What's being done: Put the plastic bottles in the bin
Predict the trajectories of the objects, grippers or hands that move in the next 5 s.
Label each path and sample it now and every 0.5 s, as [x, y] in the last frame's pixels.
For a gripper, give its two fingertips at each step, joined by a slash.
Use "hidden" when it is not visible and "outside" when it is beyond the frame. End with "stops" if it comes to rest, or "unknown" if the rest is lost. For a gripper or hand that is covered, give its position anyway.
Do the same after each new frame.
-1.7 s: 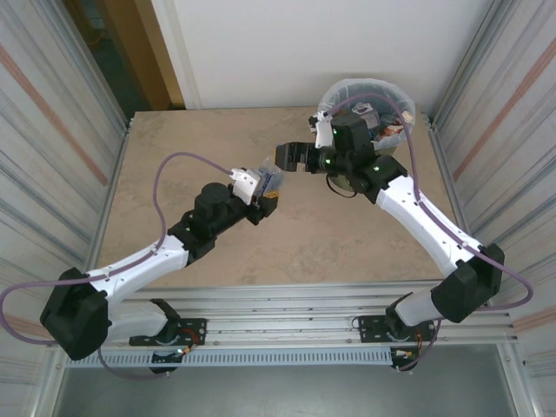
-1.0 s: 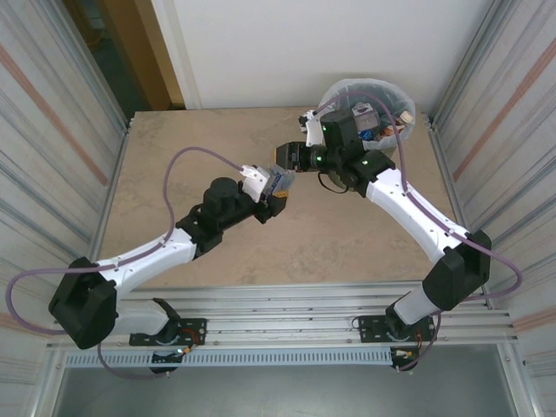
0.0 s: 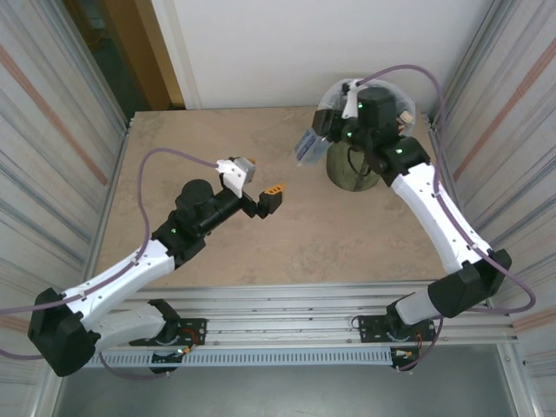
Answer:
clear plastic bottle with blue cap: [314, 142] [334, 120] [354, 97] [360, 93] [362, 97] [363, 102] [363, 102] [362, 99] stops
robot's right gripper: [317, 116]/[329, 117] [384, 64]/[395, 70] [375, 60]/[384, 67] [373, 73]/[383, 79] [375, 75]/[387, 83] [376, 84]/[393, 97] [366, 90]/[393, 104] [374, 102]/[400, 114] [367, 119]/[388, 129] [364, 115]/[383, 125] [366, 115]/[379, 123]

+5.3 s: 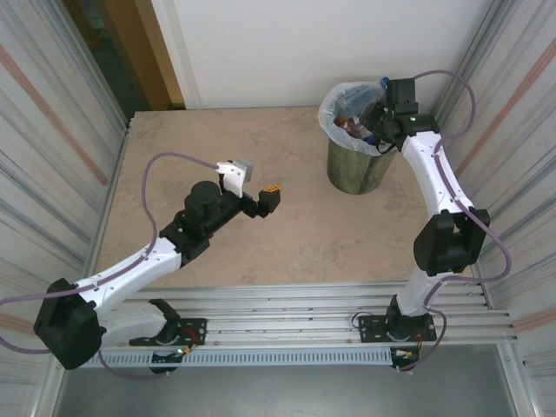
clear plastic bottle with blue cap: [361, 96] [361, 98] [361, 98] [361, 98] [361, 98] [360, 101] [359, 103] [359, 104] [359, 110] stops
robot's left gripper: [251, 170]/[279, 186] [251, 170]/[278, 185] [251, 170]/[278, 185] [250, 170]/[277, 185] [250, 170]/[277, 185] [250, 170]/[278, 184] [253, 172]/[279, 186] [254, 173]/[280, 187] [256, 175]/[281, 188] [254, 174]/[281, 187] [192, 172]/[226, 175]
robot's right gripper: [369, 118]/[381, 126] [377, 118]/[389, 126] [376, 120]/[390, 127] [378, 115]/[392, 120] [360, 118]/[382, 123] [360, 82]/[382, 86] [358, 73]/[377, 75] [366, 86]/[384, 87] [366, 98]/[382, 98] [364, 88]/[388, 89] [388, 135]/[426, 142]

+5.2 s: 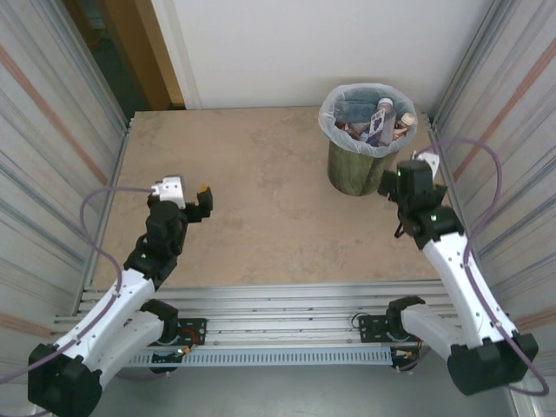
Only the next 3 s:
robot's left gripper: [169, 189]/[203, 187] [160, 198]/[194, 198] [165, 198]/[197, 200] [175, 195]/[204, 199] [173, 192]/[201, 195] stops
robot's right gripper: [393, 176]/[429, 186] [383, 210]/[416, 216] [373, 197]/[404, 199] [370, 192]/[399, 193] stops

